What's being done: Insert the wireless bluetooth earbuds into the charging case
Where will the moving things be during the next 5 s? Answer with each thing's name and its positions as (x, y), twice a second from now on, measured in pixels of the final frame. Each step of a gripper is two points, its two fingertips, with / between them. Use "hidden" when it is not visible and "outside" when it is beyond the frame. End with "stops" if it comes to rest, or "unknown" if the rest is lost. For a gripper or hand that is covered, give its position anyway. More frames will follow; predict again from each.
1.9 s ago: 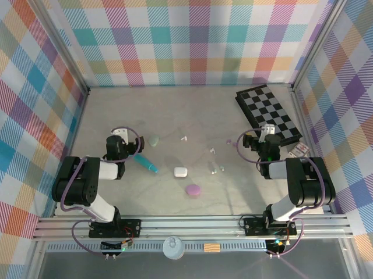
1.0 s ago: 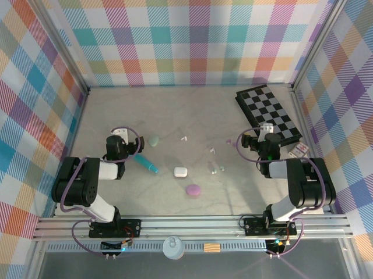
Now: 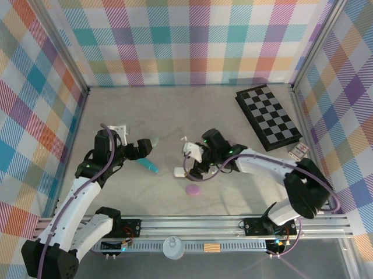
white charging case: (181, 172) (181, 172) (181, 172) (183, 172) hidden (188, 151) (189, 149) (190, 149) (187, 146) (191, 146) (191, 147)
robot's left gripper: (130, 145)/(149, 143) (129, 149)/(148, 147) (126, 148)/(145, 146) (127, 148)/(146, 145) (150, 150)/(163, 146) (181, 155)/(186, 154) (187, 152)/(189, 151) (189, 151)/(190, 151) (187, 148)/(188, 150) (192, 147)/(192, 150) (191, 144)/(192, 147)
robot's right gripper: (186, 173)/(191, 154) (181, 177)/(183, 161) (182, 177)/(182, 166) (185, 177)/(185, 169) (189, 162)/(191, 154) (188, 155)/(190, 147) (187, 154)/(190, 146) (188, 157)/(193, 142) (200, 150)/(208, 132) (196, 149)/(203, 135) (196, 145)/(204, 131)

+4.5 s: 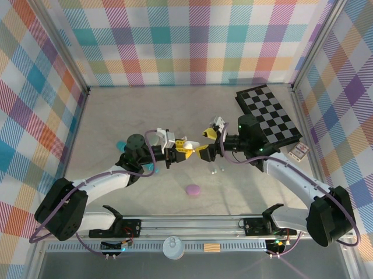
white charging case: (191, 146) (191, 147) (190, 149) (189, 150) (187, 153) stops
robot's left gripper: (192, 147)/(192, 150) (191, 144)/(192, 147) (192, 150)/(193, 153) (188, 154)/(188, 157) (185, 156)/(185, 159) (184, 157)/(185, 161) (184, 158)/(185, 161) (184, 159)/(185, 162) (183, 160)/(184, 163) (183, 159)/(184, 162) (184, 155)/(185, 158)
robot's right gripper: (196, 149)/(203, 135) (196, 145)/(203, 131) (201, 135)/(212, 122) (221, 130)/(235, 130) (209, 141)/(217, 142) (207, 147)/(214, 148) (206, 151)/(212, 152) (207, 151)/(212, 152) (208, 153)/(211, 153) (211, 152)/(213, 152) (210, 140)/(212, 138)

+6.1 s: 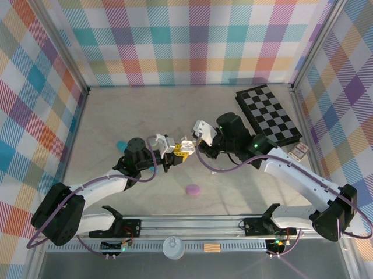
white charging case: (188, 147) (187, 146) (187, 145) (187, 144) (185, 143) (177, 144) (175, 146) (175, 147) stops
white earbud: (193, 142) (192, 143) (190, 144) (190, 145) (189, 144) (181, 145) (179, 147) (179, 148) stops
robot's left gripper: (186, 150)/(187, 153) (186, 150)/(187, 152) (186, 149)/(187, 151) (186, 148)/(187, 151) (185, 146)/(186, 149) (175, 147)/(177, 150) (174, 149)/(175, 152) stops
robot's right gripper: (195, 144)/(197, 141) (195, 145)/(196, 142) (193, 146)/(194, 143) (191, 149)/(195, 140) (203, 134)/(212, 124) (199, 127)/(209, 126) (187, 134)/(193, 136) (183, 136)/(188, 137) (181, 136)/(186, 137) (179, 137)/(183, 138) (179, 139)/(183, 138)

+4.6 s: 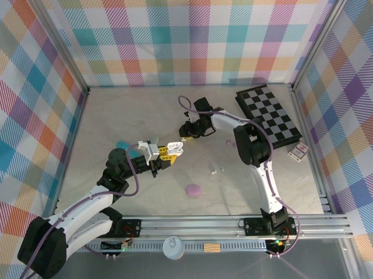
white charging case: (175, 149) (175, 149) (175, 149) (175, 149) (175, 149) (175, 149) (176, 146) (177, 141) (175, 140) (170, 141) (166, 141)
white earbud: (179, 151) (179, 151) (179, 151) (179, 151) (179, 151) (179, 150) (179, 147) (180, 143) (179, 142) (173, 142) (170, 142)
white earbud: (184, 139) (183, 140) (183, 142) (184, 144) (187, 143) (192, 137) (192, 133) (186, 136) (188, 141) (198, 156) (204, 164)
robot's left gripper: (174, 151)/(175, 154) (174, 152)/(175, 155) (174, 152)/(175, 155) (174, 152)/(175, 155) (174, 152)/(175, 155) (174, 151)/(175, 154) (175, 149)/(177, 151) (176, 145)/(177, 146) (177, 144)/(178, 145) (166, 145)/(169, 146) (166, 145)/(168, 146)
robot's right gripper: (179, 137)/(183, 138) (180, 139)/(183, 139) (180, 141)/(184, 140) (181, 142)/(184, 142) (186, 143)/(188, 142) (194, 134)/(197, 133) (195, 129)/(198, 127) (187, 137)/(189, 135) (184, 136)/(186, 133) (195, 144)/(198, 142) (206, 167)/(209, 166)

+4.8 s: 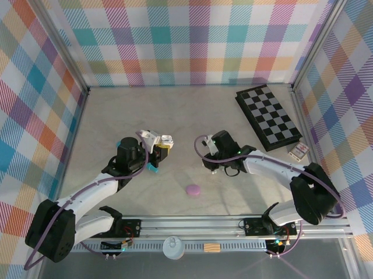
white charging case: (167, 142) (166, 141) (166, 142) (166, 142) (166, 142) (166, 142) (169, 144) (172, 147) (177, 149) stops
white earbud: (170, 143) (169, 141) (169, 143) (169, 142) (169, 142) (169, 142) (172, 145) (175, 148) (180, 151) (183, 152) hidden
white earbud: (204, 164) hidden (205, 170) (204, 171) (202, 173) (202, 173) (202, 163) (203, 152) (199, 143) (189, 146) hidden
robot's left gripper: (166, 145)/(168, 147) (165, 144)/(167, 146) (165, 146)/(167, 147) (165, 146)/(167, 147) (166, 145)/(167, 147) (166, 145)/(168, 147) (166, 145)/(167, 147) (169, 149)/(171, 151) (177, 153)/(178, 155) (180, 154)/(181, 156) (180, 153)/(181, 156)
robot's right gripper: (205, 161)/(207, 160) (204, 168)/(209, 166) (202, 164)/(208, 163) (200, 168)/(206, 167) (202, 173)/(206, 172) (201, 173)/(205, 172) (202, 172)/(204, 172) (206, 162)/(208, 161) (202, 144)/(204, 142) (191, 149)/(193, 146) (183, 150)/(184, 147)

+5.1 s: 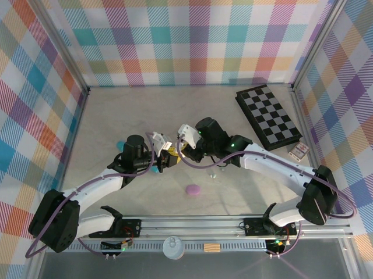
robot's right gripper: (182, 150)/(184, 147) (180, 151)/(182, 148) (183, 153)/(188, 143) (188, 140)/(197, 131) (185, 145)/(190, 139) (182, 148)/(187, 144) (181, 146)/(185, 143) (181, 147)/(184, 144) (181, 147)/(183, 145) (183, 143)/(185, 140) (182, 146)/(183, 143)

